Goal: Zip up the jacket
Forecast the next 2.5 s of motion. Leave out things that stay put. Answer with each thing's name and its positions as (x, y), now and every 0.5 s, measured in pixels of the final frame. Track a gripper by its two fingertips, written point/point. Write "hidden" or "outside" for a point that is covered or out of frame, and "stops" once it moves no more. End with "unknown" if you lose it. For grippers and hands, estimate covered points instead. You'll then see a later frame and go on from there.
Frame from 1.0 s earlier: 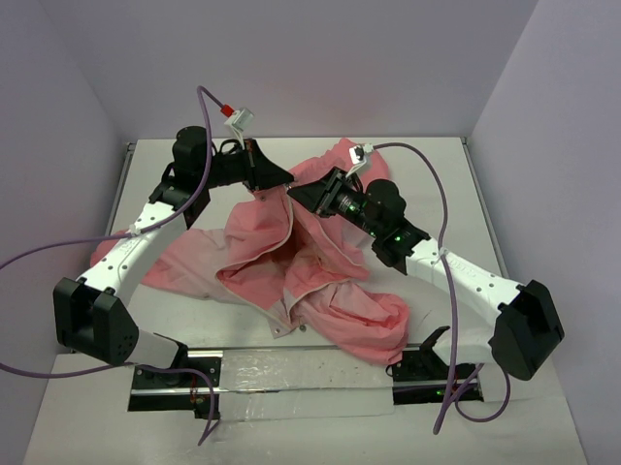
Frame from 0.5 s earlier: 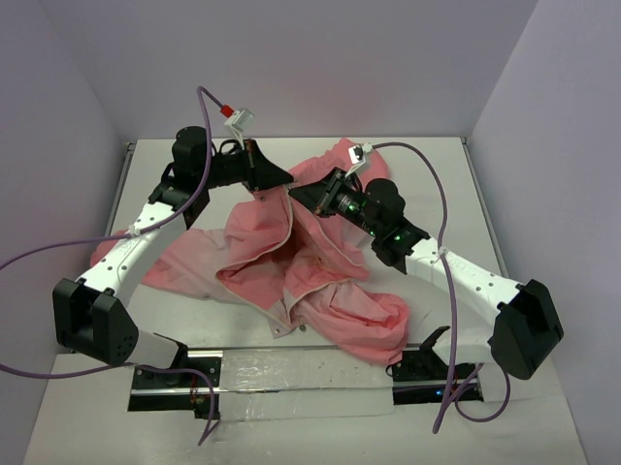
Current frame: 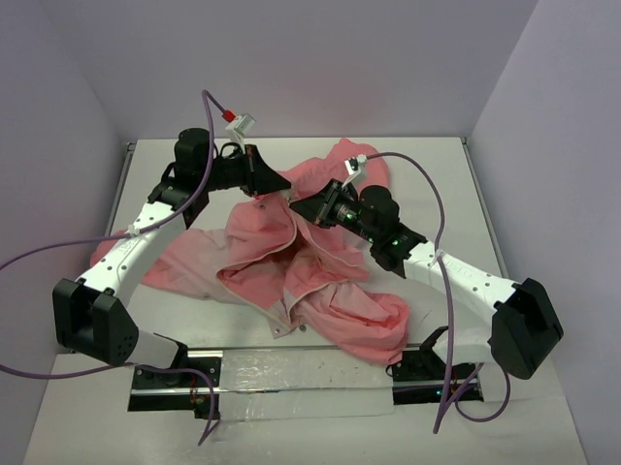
pink and white jacket: (286, 258) (293, 252) (281, 239) (263, 221) (253, 223) (243, 224)
robot's left gripper: (290, 182)/(290, 182) (282, 159)/(282, 159) (254, 76)/(254, 76) (143, 26)/(143, 26) (70, 32)/(70, 32) (91, 56)/(91, 56)
robot's right gripper: (291, 205)/(291, 205) (297, 228)/(297, 228) (300, 240)/(300, 240) (297, 258)/(297, 258) (309, 281)/(309, 281) (338, 250)/(338, 250)

